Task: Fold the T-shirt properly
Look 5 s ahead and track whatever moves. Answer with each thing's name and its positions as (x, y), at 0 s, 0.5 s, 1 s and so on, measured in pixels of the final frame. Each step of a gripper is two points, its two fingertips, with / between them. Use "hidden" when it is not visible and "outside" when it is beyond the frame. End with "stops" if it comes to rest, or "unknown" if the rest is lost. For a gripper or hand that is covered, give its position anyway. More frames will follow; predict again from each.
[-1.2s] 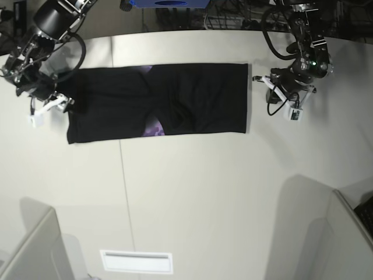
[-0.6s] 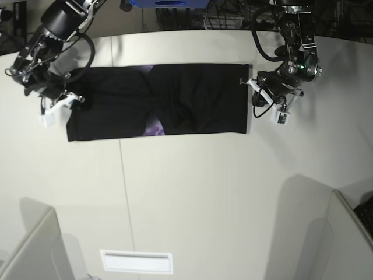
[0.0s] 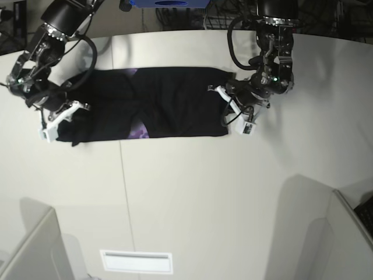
black T-shirt with sun print: (147, 104) (160, 103) (178, 104) (180, 103) (180, 102) (181, 101) (182, 99) (186, 97) (187, 97) (190, 100) (192, 102)
robot's left gripper: (220, 112)/(220, 112) (210, 110)/(210, 110) (217, 108)/(217, 108) (219, 104)/(218, 104) (221, 102)/(221, 102) (278, 83)/(278, 83) (308, 76)/(308, 76) (296, 75)/(296, 75) (265, 102)/(238, 93) (230, 106)/(207, 106) (210, 105)/(206, 105)
robot's right gripper: (83, 121)/(81, 120) (123, 118)/(120, 118) (175, 123)/(173, 123) (179, 117)/(177, 116) (183, 115)/(181, 114) (187, 111)/(185, 111) (206, 117)/(197, 116) (204, 134)/(196, 135) (125, 128)/(125, 128) (106, 127)/(106, 127) (60, 121)/(60, 121)

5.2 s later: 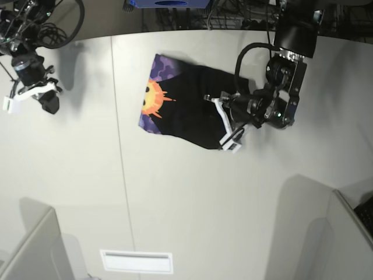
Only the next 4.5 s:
black T-shirt with sun print: (194, 103) (179, 98) (173, 96) (172, 97) (172, 93) (173, 89) stops
robot's left gripper: (208, 113)/(204, 111) (189, 117)/(188, 111) (168, 118)/(170, 112) (169, 116)/(170, 111) (158, 136)/(168, 100) (175, 198)/(168, 156) (211, 121)/(211, 121) (265, 39)/(265, 39) outside outside
robot's right gripper: (50, 115)/(50, 115) (49, 99)/(49, 99) (50, 76)/(50, 76) (53, 80)/(53, 80) (53, 81)/(53, 81) (58, 77)/(58, 77) (86, 82)/(86, 82) (78, 24)/(78, 24) outside outside

